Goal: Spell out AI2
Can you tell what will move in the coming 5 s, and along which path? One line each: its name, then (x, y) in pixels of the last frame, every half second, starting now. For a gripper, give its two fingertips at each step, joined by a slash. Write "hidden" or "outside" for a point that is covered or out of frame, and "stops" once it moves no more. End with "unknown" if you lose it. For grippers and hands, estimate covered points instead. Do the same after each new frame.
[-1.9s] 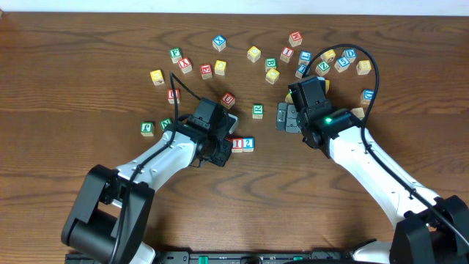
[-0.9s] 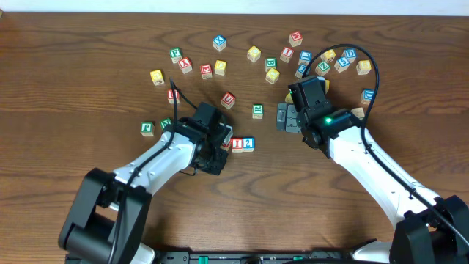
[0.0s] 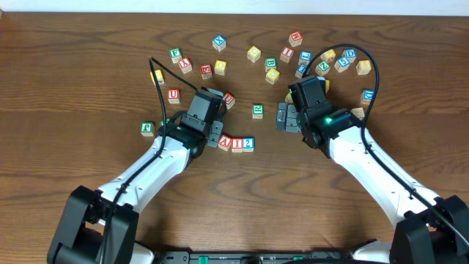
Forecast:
robot's left gripper: (205, 122)/(206, 122) (210, 131)/(211, 131) (215, 137)/(216, 137) (220, 142)/(221, 142) (219, 146)/(220, 146) (220, 147)/(221, 147) (221, 148)/(222, 148) (221, 147)/(222, 148) (210, 138)/(211, 138) (200, 133)/(220, 139) (197, 127)/(224, 135)
robot's right gripper: (283, 112)/(319, 115) (283, 112)/(319, 115) (283, 112)/(319, 115) (283, 112)/(319, 115) (283, 112)/(319, 115) (283, 112)/(319, 115) (283, 112)/(319, 115) (283, 112)/(319, 115) (293, 116)/(304, 117) (287, 124)/(287, 124) (276, 132)/(276, 132)

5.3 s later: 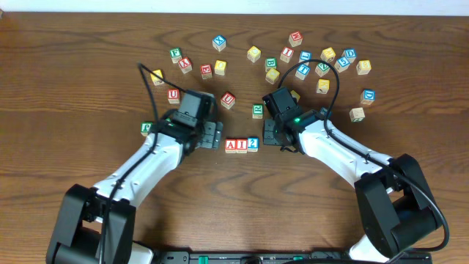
robot's left gripper: (188, 126)/(216, 132) (178, 125)/(206, 127) stops
robot's right gripper: (275, 133)/(275, 133) (271, 129)/(271, 129) (269, 128)/(269, 128) (262, 126)/(262, 126) (257, 129)/(257, 129) (255, 131)/(255, 131) stops

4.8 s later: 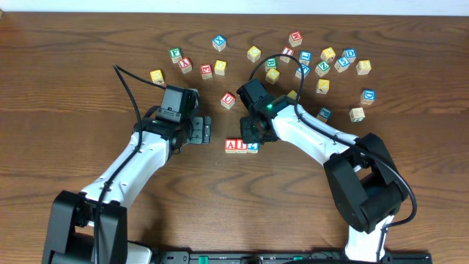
robot's right gripper: (253, 134)/(253, 134) (268, 132)/(268, 132) (273, 140)/(273, 140) (266, 139)/(266, 139) (261, 139)/(261, 139) (260, 138)/(260, 138) (259, 139)/(259, 139) (261, 139)/(261, 139) (278, 132)/(278, 132) (286, 119)/(286, 119) (308, 90)/(318, 91)

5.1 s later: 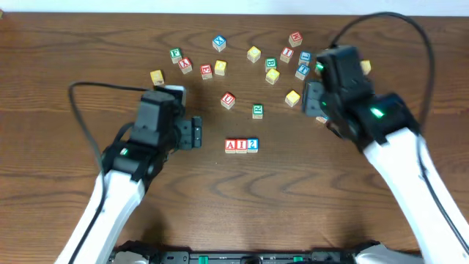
robot's left gripper: (168, 120)/(199, 123) (160, 118)/(193, 121) (160, 118)/(194, 122) (160, 118)/(194, 122) (160, 119)/(194, 123) (154, 137)/(189, 144) (134, 138)/(170, 143) (123, 139)/(158, 141) (136, 149)/(168, 150) stops
robot's right gripper: (308, 91)/(336, 94) (319, 101)/(365, 105) stops

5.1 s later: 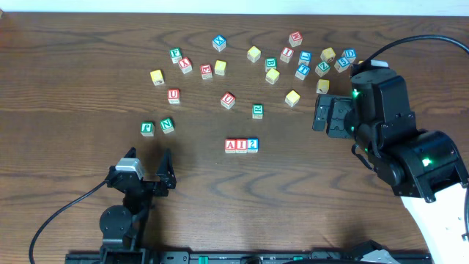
robot's right gripper: (319, 102)/(364, 105) (316, 91)/(362, 94) (306, 108)/(348, 96) (326, 144)/(368, 136) (330, 153)/(370, 147) (330, 152)/(370, 147) (337, 150)/(377, 149) stops

